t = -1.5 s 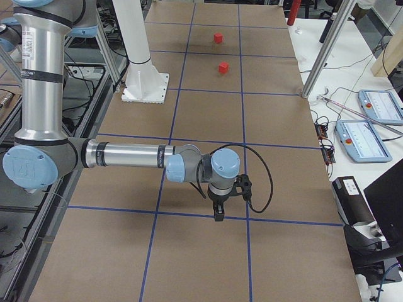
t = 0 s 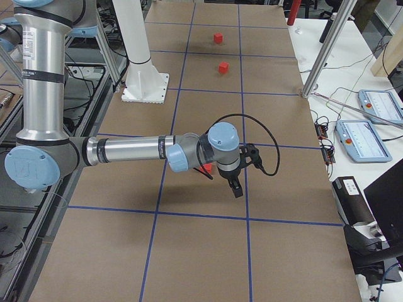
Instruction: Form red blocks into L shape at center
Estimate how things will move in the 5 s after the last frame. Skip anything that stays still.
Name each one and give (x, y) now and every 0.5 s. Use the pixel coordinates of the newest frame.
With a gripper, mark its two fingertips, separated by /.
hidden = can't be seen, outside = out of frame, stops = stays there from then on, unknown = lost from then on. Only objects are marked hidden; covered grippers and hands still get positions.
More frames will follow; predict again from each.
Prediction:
red cube: (206, 167) (206, 167) (206, 167) (206, 167) (206, 167) (206, 167) (206, 167) (206, 167) (210, 161) (214, 152) (225, 124)
robot's right gripper: (227, 175)/(235, 195) (230, 171)/(240, 190) (231, 154)/(236, 172) (223, 148)/(223, 164) (214, 151)/(213, 167) (208, 156)/(206, 170) (205, 158)/(203, 172) (205, 159)/(203, 172) (205, 161)/(204, 170) (210, 152)/(210, 161) (229, 117)/(230, 124)

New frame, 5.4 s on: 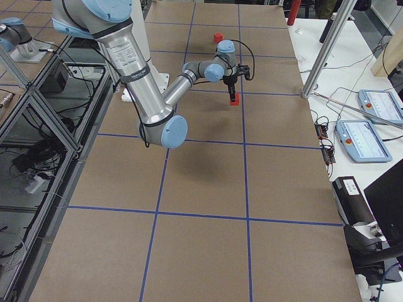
red cube: (234, 99) (228, 93) (222, 87) (220, 87) (219, 87) (218, 88) (217, 88) (217, 88) (217, 89) (217, 89) hidden
robot's right gripper: (232, 97)/(233, 103) (229, 86)/(228, 91) (221, 83)/(220, 88) (219, 84)/(218, 89) (218, 84)/(217, 89) (217, 84)/(216, 89) (216, 84)/(216, 89) (216, 84)/(216, 89) (217, 84)/(216, 90) (219, 79)/(219, 88) (237, 84)/(237, 95)

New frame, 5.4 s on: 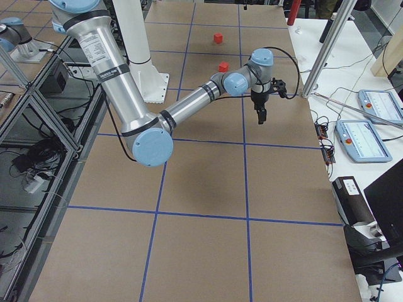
robot's left gripper: (251, 3)/(245, 8) (251, 24)/(245, 28) (244, 44)/(238, 49) (235, 58)/(229, 63) (231, 61)/(226, 67) (228, 63)/(222, 70) (226, 65)/(221, 71) (226, 65)/(221, 71) (226, 66)/(221, 71) (226, 65)/(224, 69) (233, 69)/(230, 73)
robot's right gripper: (255, 105)/(258, 118) (253, 142)/(259, 158) (244, 161)/(248, 179) (242, 164)/(246, 181) stops

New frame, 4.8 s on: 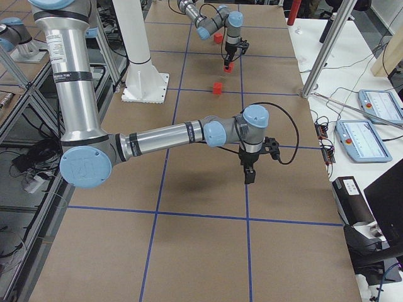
red cube: (229, 67) (231, 76) (232, 82) (228, 85) (225, 87) stops
robot's left gripper: (229, 65)/(226, 69) (236, 73)/(234, 78) (231, 80)/(230, 85) (227, 84)/(226, 89) (225, 85)/(224, 90) stops

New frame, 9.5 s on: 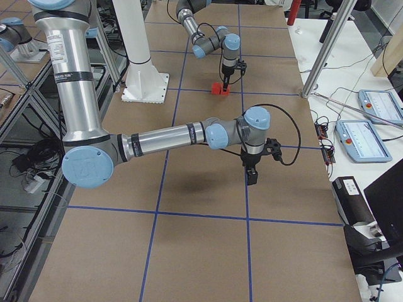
robot's left gripper: (226, 86)/(225, 92) (226, 85)/(225, 92) (230, 78)/(228, 87) (233, 63)/(229, 70) (235, 42)/(230, 48) (234, 32)/(226, 36) (229, 28)/(220, 32) (226, 32)/(216, 35) (223, 35)/(214, 38) (221, 36)/(212, 39) (220, 38)/(213, 40)
robot's right gripper: (245, 167)/(250, 184) (245, 167)/(250, 184) (245, 167)/(250, 185) (242, 177)/(247, 196) (226, 194)/(229, 216) (224, 197)/(226, 219) (225, 196)/(227, 218) stops

